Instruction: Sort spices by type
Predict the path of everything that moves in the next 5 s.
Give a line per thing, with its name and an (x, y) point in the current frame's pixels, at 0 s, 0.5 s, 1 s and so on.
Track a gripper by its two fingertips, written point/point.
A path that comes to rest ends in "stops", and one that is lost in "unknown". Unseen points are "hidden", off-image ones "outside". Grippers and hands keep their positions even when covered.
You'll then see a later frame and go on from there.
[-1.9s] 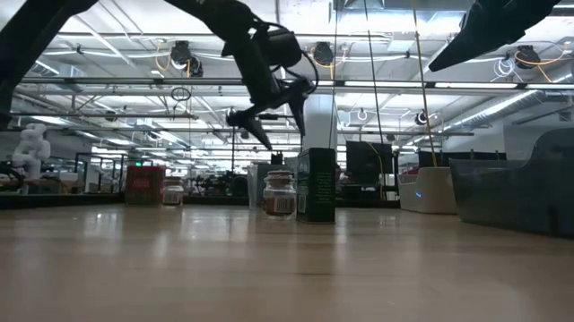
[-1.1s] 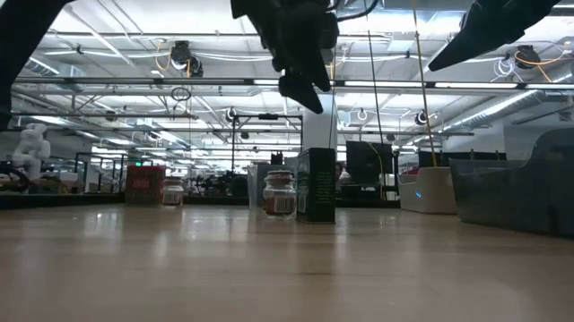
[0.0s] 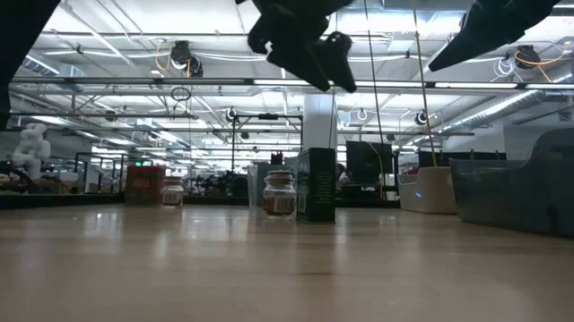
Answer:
dark green box: (316, 185) (316, 185) (316, 185) (316, 185) (314, 185) (334, 153) (319, 126) (305, 122) (300, 140) (298, 155) (296, 163)
robot's left gripper: (355, 90)/(328, 90) (357, 135)/(316, 134) (353, 153)/(305, 159) (346, 168)/(300, 173) (331, 171)/(308, 174) (348, 147)/(332, 150) (330, 100)/(329, 100) (291, 116)/(302, 112) (302, 137)/(315, 132) (294, 144)/(307, 140) (290, 154)/(303, 151)

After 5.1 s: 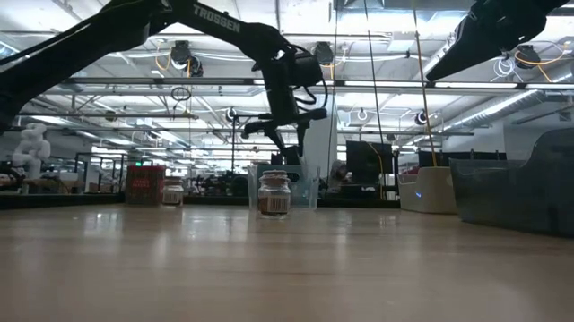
dark green box: (296, 165) (298, 164) (296, 165) (301, 183) stops
robot's left gripper: (288, 157)/(302, 154) (291, 155)/(304, 153) (289, 155)/(303, 152) (285, 161)/(303, 159) (290, 155)/(310, 152) (299, 119)/(318, 116) (286, 67)/(303, 64) (228, 5)/(242, 1) (177, 21)/(187, 13) (179, 82)/(180, 70) (188, 115)/(190, 105)
robot's right gripper: (428, 79)/(428, 79) (428, 79)/(428, 79) (428, 79)/(428, 79) (428, 79)/(428, 79) (429, 80)/(429, 80) (428, 79)/(428, 79) (425, 75)/(425, 75) (412, 57)/(412, 57) (392, 60)/(392, 60) (347, 71)/(347, 71) (340, 82)/(340, 82)

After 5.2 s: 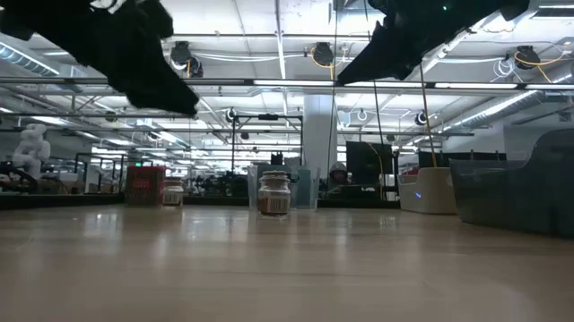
small glass spice jar: (274, 195) (274, 195) (274, 195) (274, 195) (274, 195) (274, 195) (274, 195) (274, 195) (306, 140) (353, 123) (384, 143)
robot's left gripper: (198, 114)/(199, 103) (228, 109)/(224, 104) (213, 99)/(211, 90) (202, 101)/(200, 91) (200, 115)/(196, 109) stops
robot's right gripper: (340, 80)/(340, 81) (360, 70)/(358, 78) (347, 54)/(346, 63) (282, 105)/(287, 115) (260, 151)/(267, 154) (263, 180)/(270, 180) (267, 187)/(274, 186) (267, 185)/(271, 185) (299, 126)/(301, 130) (356, 100)/(360, 102) (386, 122)/(392, 122)

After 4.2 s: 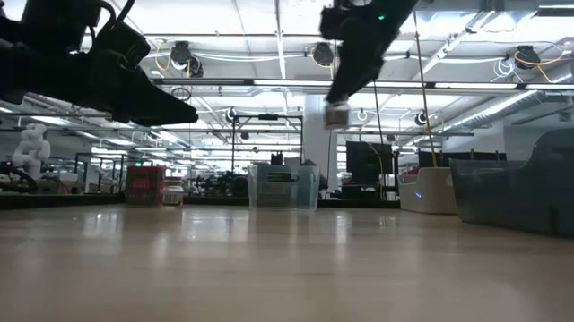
small glass spice jar: (336, 112) (367, 132) (398, 152) (414, 163) hidden hidden hidden hidden hidden hidden hidden
robot's right gripper: (330, 102)/(332, 105) (373, 113)/(377, 113) (400, 140)/(408, 139) (409, 175)/(418, 174) (410, 182)/(420, 180) (412, 191)/(422, 190) (409, 192)/(422, 191) (407, 182)/(423, 180) (385, 115)/(397, 124) (361, 63)/(365, 83) outside/(339, 20)

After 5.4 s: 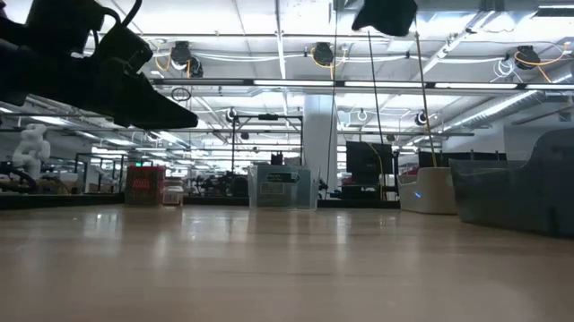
small glass spice jar: hidden hidden hidden hidden hidden hidden hidden hidden hidden (437, 107) (395, 111)
robot's left gripper: (199, 123)/(197, 119) (199, 124)/(197, 119) (198, 126)/(196, 122) (197, 130)/(194, 127) (196, 131)/(194, 128) (196, 131)/(194, 128) (196, 131)/(194, 127) (202, 103)/(190, 90) (201, 106)/(190, 94) stops
robot's right gripper: outside/(353, 26) (559, 7)/(482, 77) outside outside outside outside outside outside outside (435, 88)/(412, 96) (390, 95)/(386, 99)

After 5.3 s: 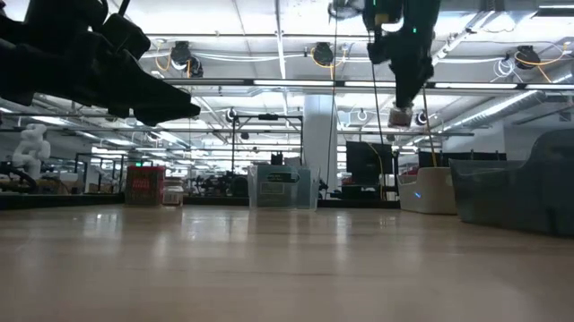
small glass spice jar: (401, 113) (425, 144) hidden hidden hidden hidden hidden hidden hidden hidden hidden
robot's left gripper: (201, 111)/(190, 100) (200, 112)/(190, 102) (199, 116)/(189, 107) (199, 116)/(189, 107) (200, 116)/(189, 107) (200, 116)/(189, 107) (200, 117)/(190, 108) (200, 117)/(190, 108) (200, 117)/(190, 108) (200, 118)/(196, 109) (181, 128)/(190, 126)
robot's right gripper: (400, 108)/(403, 110) (422, 138)/(429, 139) (436, 165)/(444, 164) (438, 181)/(446, 179) (435, 182)/(443, 181) (434, 191)/(442, 190) (429, 191)/(440, 189) (435, 186)/(447, 184) (409, 145)/(421, 145) (347, 113)/(359, 119) (309, 86)/(316, 94)

